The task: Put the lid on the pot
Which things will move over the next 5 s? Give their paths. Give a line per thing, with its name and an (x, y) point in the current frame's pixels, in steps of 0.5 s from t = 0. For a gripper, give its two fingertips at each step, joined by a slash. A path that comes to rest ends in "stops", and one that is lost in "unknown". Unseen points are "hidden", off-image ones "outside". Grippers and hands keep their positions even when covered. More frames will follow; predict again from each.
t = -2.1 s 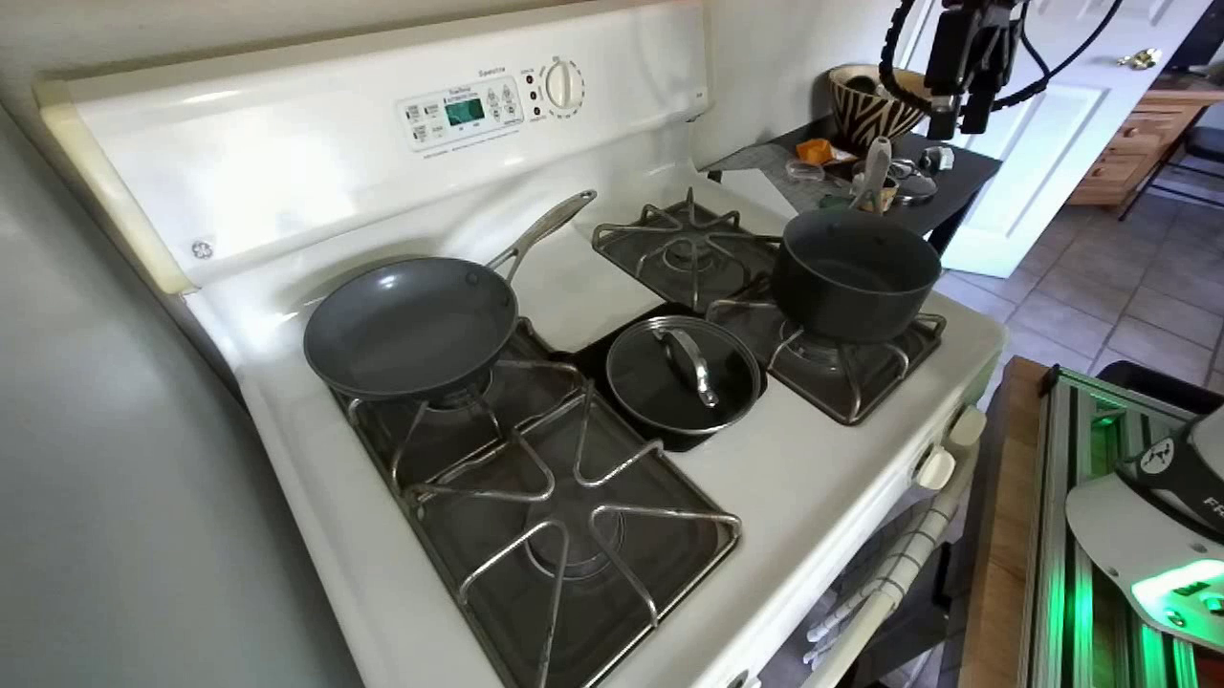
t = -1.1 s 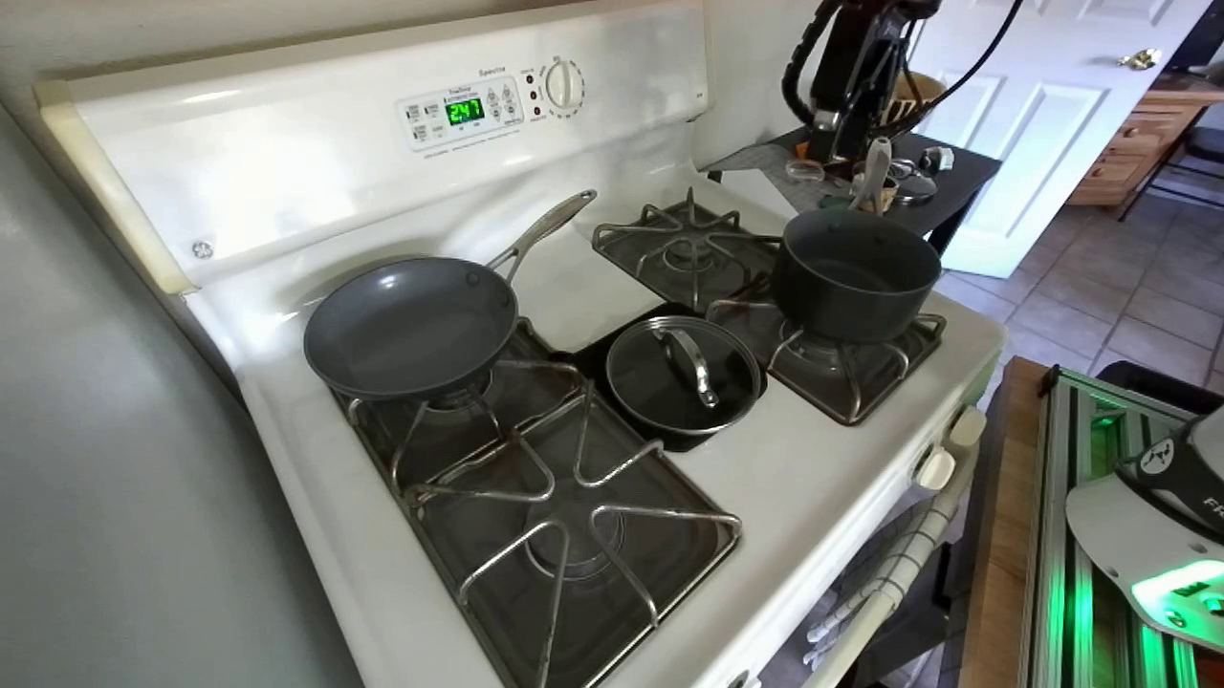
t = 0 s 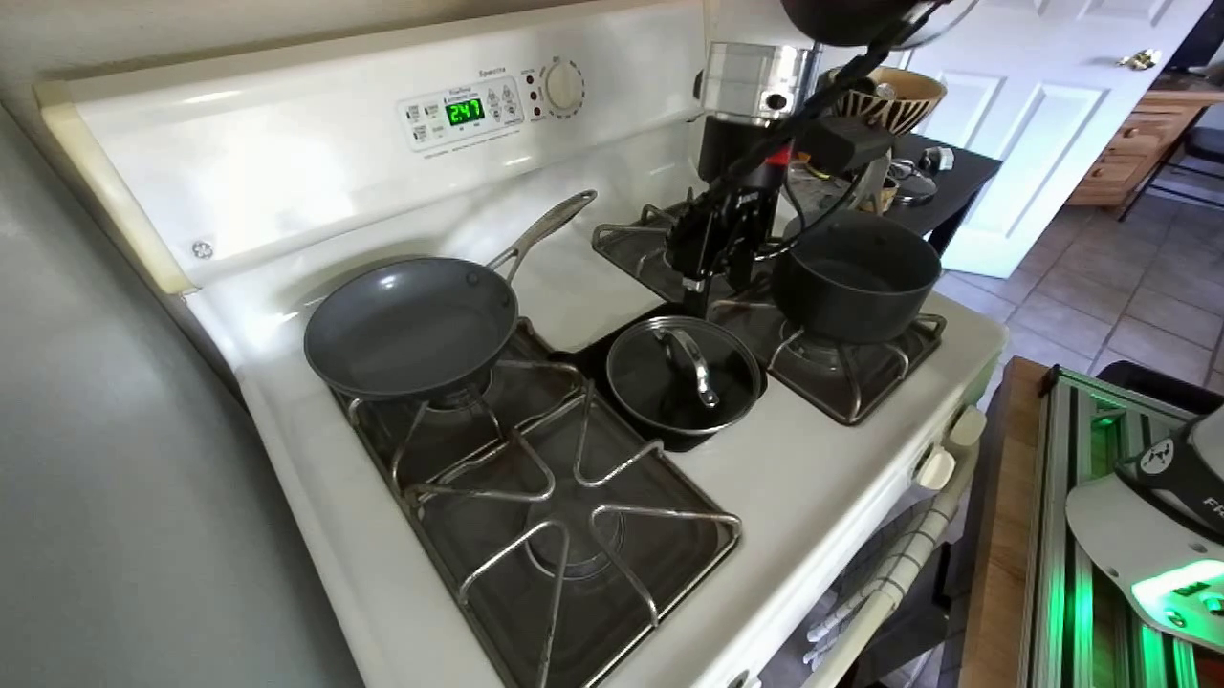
glass lid with metal handle: (683, 371) (683, 371) (683, 371) (682, 371) (682, 371) (679, 372) (674, 373) (673, 373) (673, 373) (672, 371) (661, 354)
gripper: (736, 285)/(697, 311) (725, 306)/(680, 333) (703, 310)/(656, 341) (699, 305)/(657, 344) (695, 319)/(659, 362) (691, 346)/(671, 371) (683, 351)/(675, 360) (689, 334)/(659, 369) (678, 351)/(672, 359) (674, 356)/(673, 357) (665, 342)/(664, 343)

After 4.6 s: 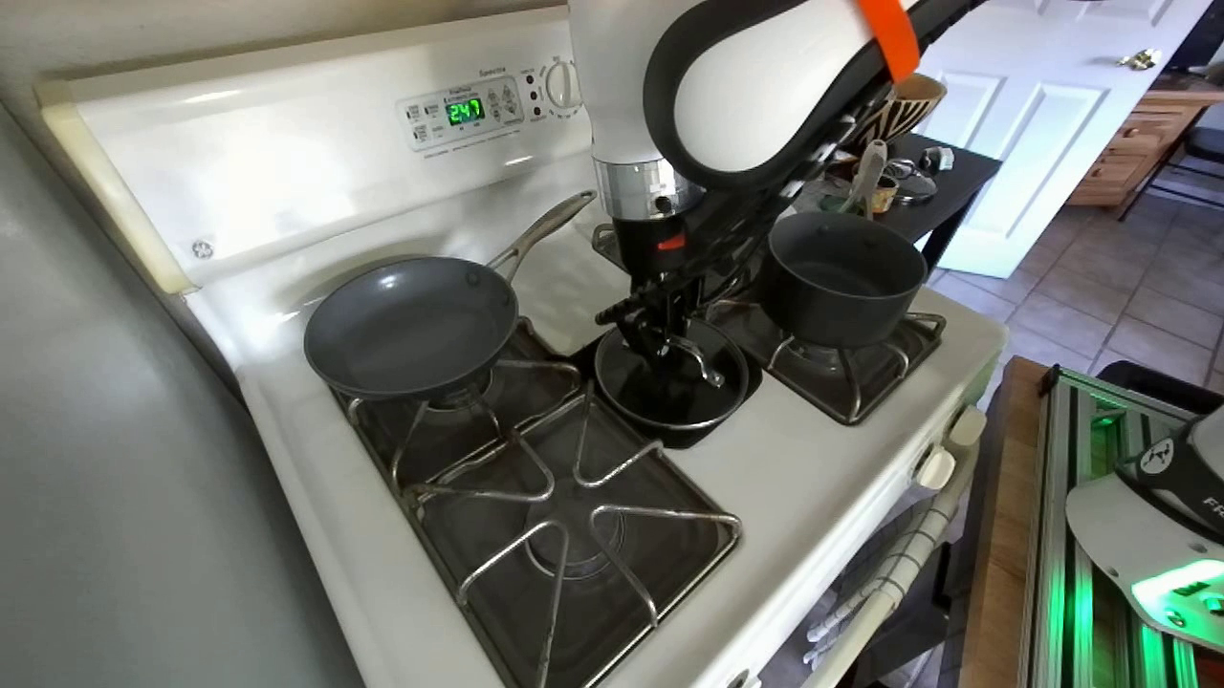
glass lid with metal handle: (671, 371) (659, 349) (671, 303) (722, 241) (770, 212) (801, 214) (827, 223) (854, 233) (855, 235) (847, 243) (845, 247)
gripper: (674, 355)/(673, 356) (662, 335)/(662, 336) (669, 289)/(668, 290) (728, 218)/(727, 219) (771, 184)/(771, 185) (835, 199)/(835, 199) (851, 209)/(851, 210) (863, 217)/(862, 218) (860, 218)/(859, 219) (850, 225)/(849, 226) (849, 232)/(849, 232)

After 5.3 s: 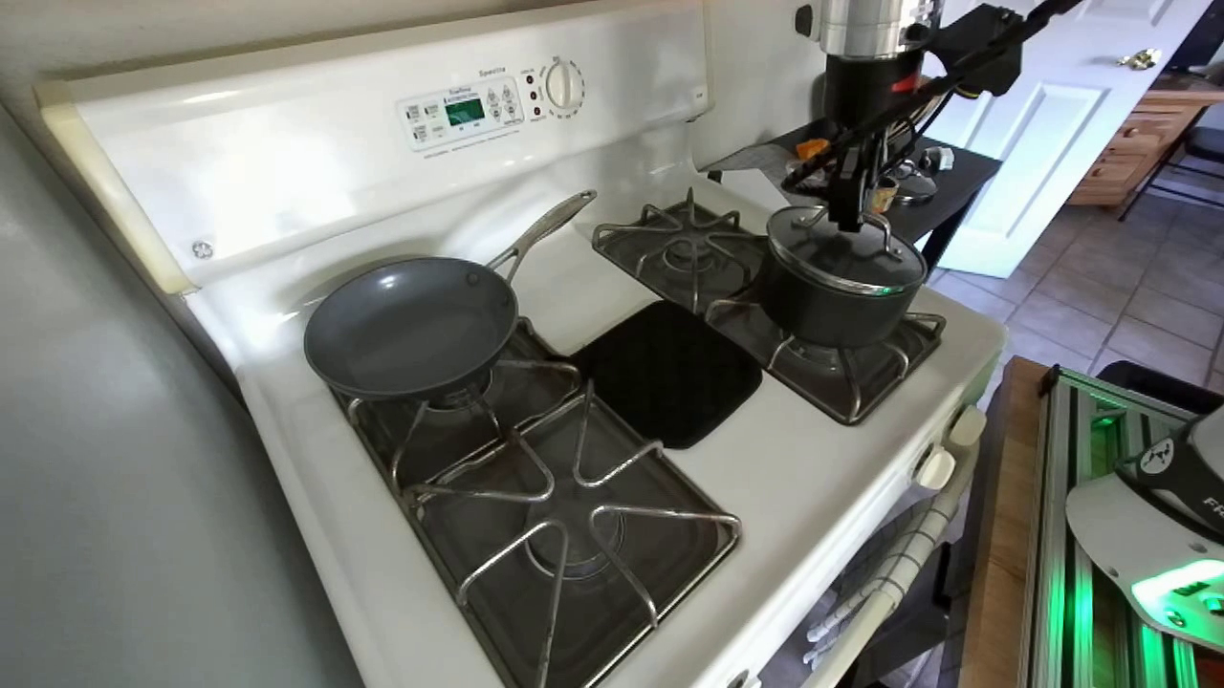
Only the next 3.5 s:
gripper: (850, 230)/(849, 231) (849, 229)/(848, 230) (848, 225)/(848, 226) (854, 228)/(854, 229) (852, 231)/(852, 232) (850, 223)/(847, 234) (862, 147)/(852, 188) (880, 85)/(873, 125)

